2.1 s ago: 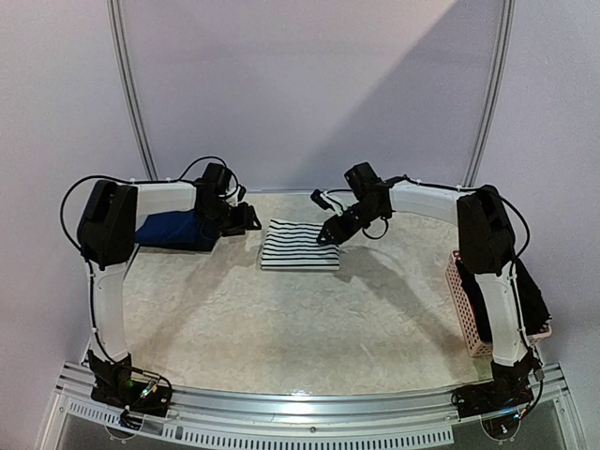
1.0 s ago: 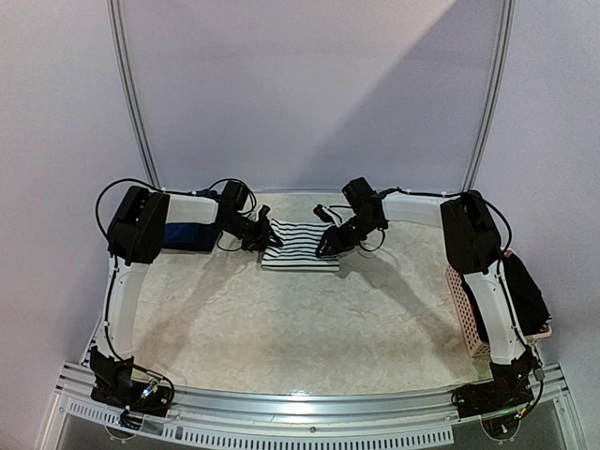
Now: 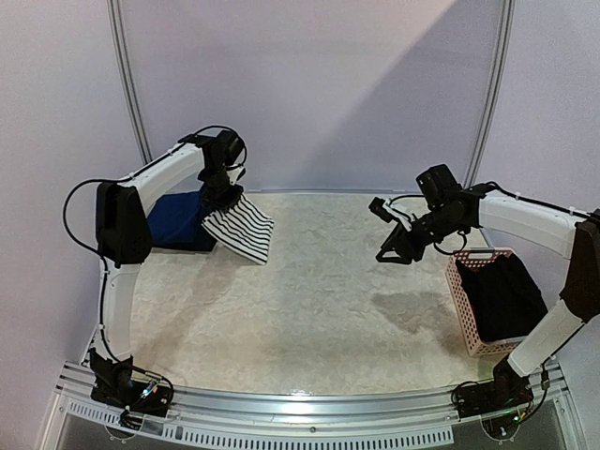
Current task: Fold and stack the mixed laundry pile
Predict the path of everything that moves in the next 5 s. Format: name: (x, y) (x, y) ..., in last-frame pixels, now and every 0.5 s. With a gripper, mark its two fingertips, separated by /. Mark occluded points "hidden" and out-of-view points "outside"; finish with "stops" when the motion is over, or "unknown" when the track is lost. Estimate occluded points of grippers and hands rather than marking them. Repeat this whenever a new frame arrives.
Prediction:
folded striped shirt: (241, 228) (207, 215) (190, 205) (183, 207) (180, 212) stops
black t-shirt: (502, 298) (502, 298) (502, 298) (502, 298) (502, 298) (502, 298) (502, 298) (502, 298) (500, 292) (485, 234) (417, 197)
robot's left gripper: (225, 211)/(226, 211) (196, 192)/(197, 193) (178, 183)/(179, 184) (165, 187)/(166, 188) (150, 180)/(164, 193) (202, 141)/(238, 152) (244, 207)/(275, 219) (216, 203)/(252, 216) (222, 208)/(251, 218) (223, 205)/(252, 216) (221, 202)/(249, 215)
robot's right gripper: (378, 259)/(383, 249) (377, 265)/(382, 256) (375, 271)/(380, 262) (375, 277)/(379, 269) (375, 280)/(380, 270) (414, 223)/(436, 202) (472, 242)/(494, 227) (476, 283)/(490, 273) (485, 283)/(486, 283) (505, 183)/(506, 182) (400, 140)/(400, 139)

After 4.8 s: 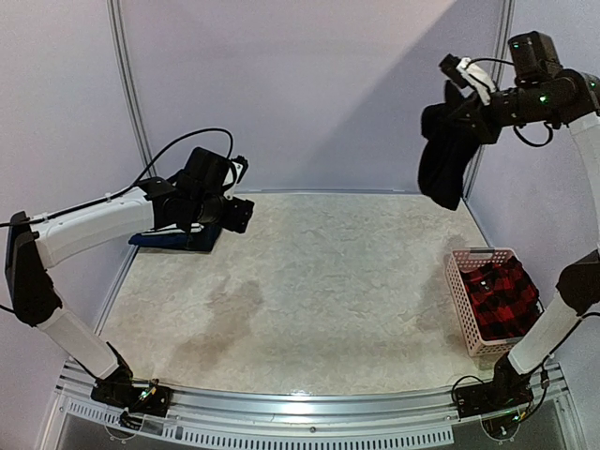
black t-shirt: (448, 148) (351, 299) (356, 343) (357, 352) (357, 352) (358, 344) (355, 332) (327, 257) (316, 256) (312, 275) (316, 305)
robot's left gripper: (222, 203)/(251, 214) (221, 203)/(249, 215) (268, 233)/(284, 244) (278, 296)/(295, 304) (286, 317)/(302, 321) (305, 323)/(312, 325) (308, 309)/(308, 309) (231, 244)/(232, 244) (227, 213)/(227, 213) (189, 190)/(189, 190) (236, 217)/(240, 218)
robot's right gripper: (447, 121)/(447, 120) (396, 208)/(399, 203) (397, 286)/(398, 276) (353, 305)/(357, 292) (348, 305)/(348, 305) (364, 261)/(364, 261) (389, 237)/(389, 236) (432, 236)/(432, 235) (430, 201)/(431, 201) (460, 188)/(460, 188) (418, 210)/(422, 208)

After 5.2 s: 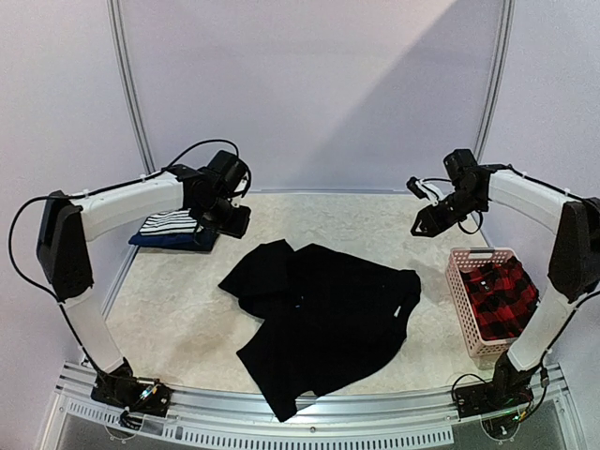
robot's left gripper: (233, 228)/(245, 231) (232, 245)/(245, 249) (225, 246)/(238, 250) (223, 249)/(236, 252) (223, 256)/(236, 260) (225, 257)/(238, 261) (226, 258)/(238, 261) (225, 261)/(238, 265) (225, 263)/(238, 266) (236, 272)/(248, 279) (270, 280)/(281, 288)
robot's right gripper: (413, 232)/(421, 228) (387, 328)/(384, 315) (380, 347)/(375, 334) (364, 316)/(364, 315) (369, 300)/(370, 292) (358, 299)/(360, 291) (367, 303)/(372, 301) (357, 296)/(362, 296) (352, 294)/(354, 294) (361, 271)/(361, 271) (394, 240)/(394, 240)

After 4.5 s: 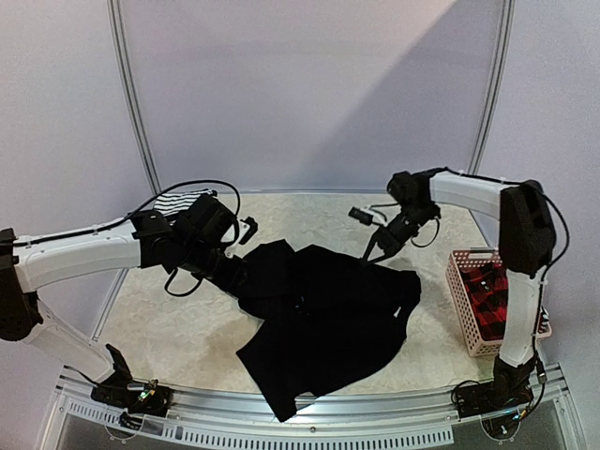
black t-shirt: (321, 319) (322, 317) (323, 315) (328, 314) (338, 312) (336, 313) (341, 307) (345, 304) (343, 307) stops
robot's left gripper: (238, 274)/(250, 281) (272, 280)/(283, 289) (283, 288)/(293, 297) (270, 267)/(270, 267) (204, 250)/(204, 250) (169, 285)/(169, 285) (186, 277)/(196, 281) (258, 264)/(270, 270) (235, 310)/(247, 317) (219, 296)/(232, 302) (212, 289)/(226, 295)
robot's right gripper: (364, 264)/(364, 264) (395, 241)/(395, 241) (403, 234)/(403, 234) (410, 227)/(410, 227) (450, 197)/(450, 197) (440, 203)/(441, 203) (429, 192)/(429, 192) (425, 176)/(425, 176) (424, 186)/(424, 186) (423, 188)/(423, 188) (422, 191)/(423, 191)

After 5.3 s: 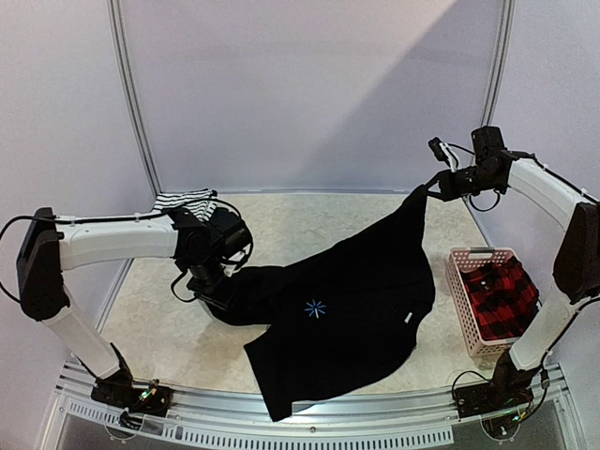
robot's left gripper: (220, 303)/(233, 309) (224, 314)/(234, 319) (227, 317)/(233, 320) (228, 298)/(228, 298) (194, 244)/(194, 244) (203, 308)/(203, 308) (219, 316)/(228, 323) (219, 329)/(227, 340) (212, 337)/(220, 351) (205, 341)/(209, 350) (212, 340)/(212, 340)
robot's right gripper: (422, 191)/(422, 191) (422, 191)/(422, 191) (422, 192)/(422, 192) (422, 193)/(422, 193) (426, 172)/(427, 172) (425, 183)/(426, 183) (420, 189)/(420, 189) stops

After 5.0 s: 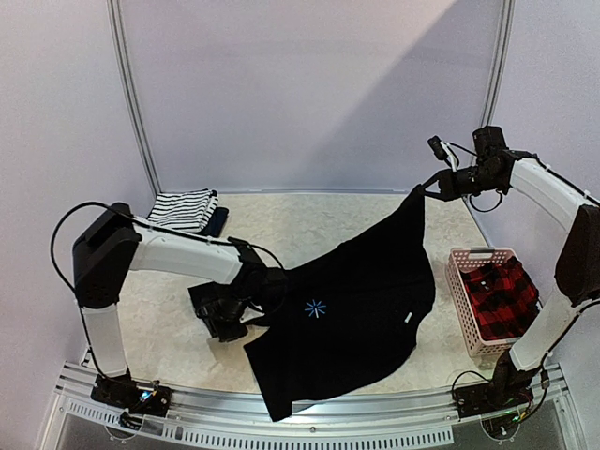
black t-shirt: (338, 309) (344, 293) (350, 251) (316, 220) (324, 195) (346, 198) (325, 229) (318, 214) (314, 147) (330, 161) (337, 231)
robot's left gripper: (214, 336)/(214, 336) (208, 247)/(208, 247) (175, 198)/(175, 198) (149, 107)/(149, 107) (100, 90)/(100, 90) (85, 58)/(85, 58) (108, 73)/(108, 73) (154, 116)/(154, 116) (119, 63)/(119, 63) (64, 31)/(64, 31) (104, 38)/(104, 38)
robot's right gripper: (419, 191)/(419, 191) (440, 148)/(441, 148) (467, 90)/(468, 90) (479, 69)/(479, 68) (527, 28)/(528, 27) outside (505, 26)/(505, 26) (477, 66)/(478, 65) (512, 13)/(512, 13) outside outside

